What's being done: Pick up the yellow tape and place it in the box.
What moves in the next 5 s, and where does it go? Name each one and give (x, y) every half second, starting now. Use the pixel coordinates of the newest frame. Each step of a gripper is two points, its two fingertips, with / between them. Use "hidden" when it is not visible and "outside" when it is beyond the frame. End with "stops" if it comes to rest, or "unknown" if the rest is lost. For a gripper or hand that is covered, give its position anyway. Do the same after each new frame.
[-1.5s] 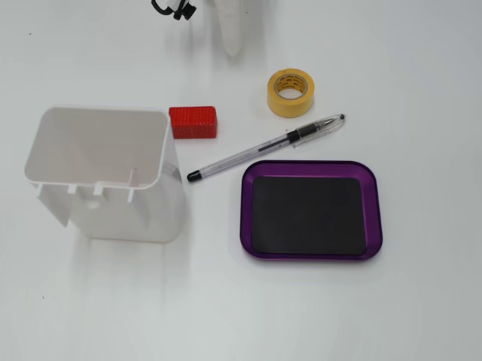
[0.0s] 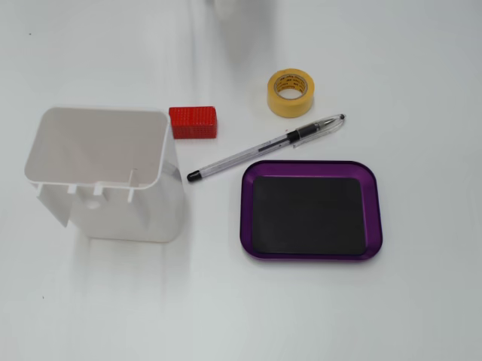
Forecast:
yellow tape roll: (291, 92) (291, 92) (291, 92) (292, 89) (305, 82) (337, 105) (301, 196) (301, 200) stops
white robot gripper: (224, 19)/(224, 16) (265, 53)/(259, 42) (298, 81)/(286, 64) (296, 83)/(288, 70) (299, 81)/(298, 74) (332, 105)/(326, 97) (299, 192)/(296, 179) (311, 184)/(302, 163) outside (268, 29)/(267, 26) (265, 66)/(264, 60)

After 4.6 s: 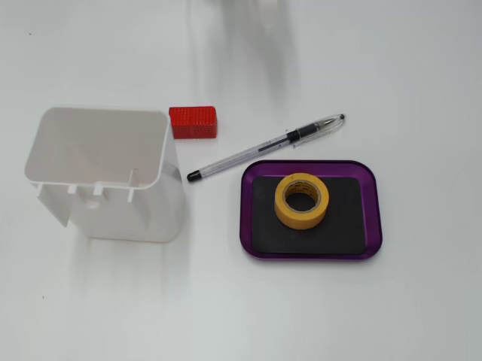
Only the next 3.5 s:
white robot gripper: (268, 29)/(267, 26) (262, 66)/(261, 60) (252, 64)/(252, 59) stops

